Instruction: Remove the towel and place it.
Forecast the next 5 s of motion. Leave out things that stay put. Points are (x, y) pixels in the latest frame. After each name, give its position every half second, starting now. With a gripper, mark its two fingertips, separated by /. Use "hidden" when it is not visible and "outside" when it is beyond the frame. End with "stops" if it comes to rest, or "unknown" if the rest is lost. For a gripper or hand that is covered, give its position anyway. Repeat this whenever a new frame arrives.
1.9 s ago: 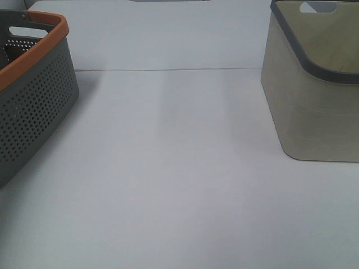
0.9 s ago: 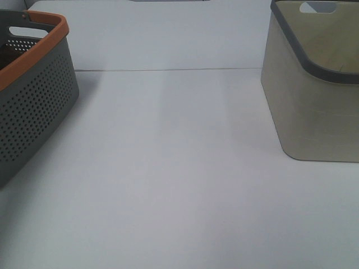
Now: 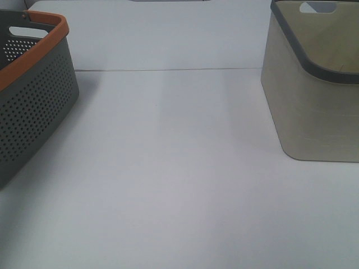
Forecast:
brown towel: hidden (7, 36) (49, 42) (142, 50) (173, 60) (138, 64) (184, 57) (164, 56) (165, 58) (165, 59) (168, 59)
right gripper: outside outside outside outside outside (350, 131)/(356, 118) (288, 69)/(309, 52) (253, 58)/(270, 42) (218, 47)/(236, 30) (182, 37)/(202, 19) (155, 37)/(175, 17)

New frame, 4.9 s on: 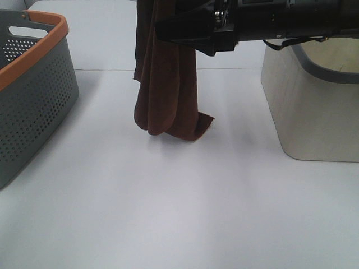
brown towel: (168, 59) (166, 60) (165, 60) (165, 61) (165, 61) (165, 61) (165, 67) (165, 66) (168, 56) (177, 27) (179, 19)
right gripper: (156, 31)/(176, 11) (151, 74)/(169, 55) (147, 116)/(162, 99) (155, 133)/(164, 121) (163, 130)/(167, 124) (166, 124)/(169, 121) (190, 116)/(192, 113) (213, 68)/(216, 65) (227, 20)/(229, 18) (220, 1)/(223, 0) outside

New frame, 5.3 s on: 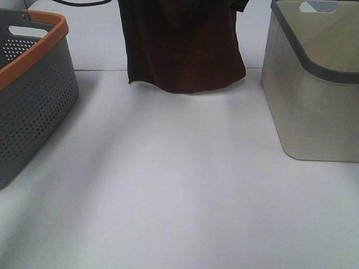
brown towel: (182, 24) (180, 15) (174, 31) (174, 63) (176, 96) (176, 109) (176, 119) (177, 129) (176, 137) (177, 143) (178, 144)
left gripper: outside outside outside (114, 51)/(110, 49) (102, 92)/(99, 91) (101, 116)/(98, 114) (97, 136)/(94, 133) (96, 148)/(93, 145) (96, 157)/(93, 154) (102, 160)/(90, 149) (108, 130)/(88, 117)
right gripper: outside outside (234, 22)/(238, 25) (240, 62)/(244, 64) (238, 93)/(242, 94) (237, 123)/(241, 124) (239, 153)/(243, 154) (238, 170)/(243, 170) (236, 180)/(241, 179) (230, 176)/(253, 167) (226, 128)/(257, 124)

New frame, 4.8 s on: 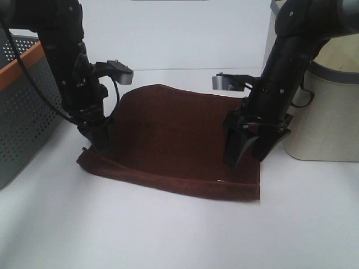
left gripper: (104, 152)/(91, 140) (113, 97)/(83, 82) (86, 34)/(43, 21) outside outside outside outside outside outside outside outside
right gripper: (229, 164)/(257, 159) (221, 74)/(257, 72) outside outside outside outside outside outside outside outside outside

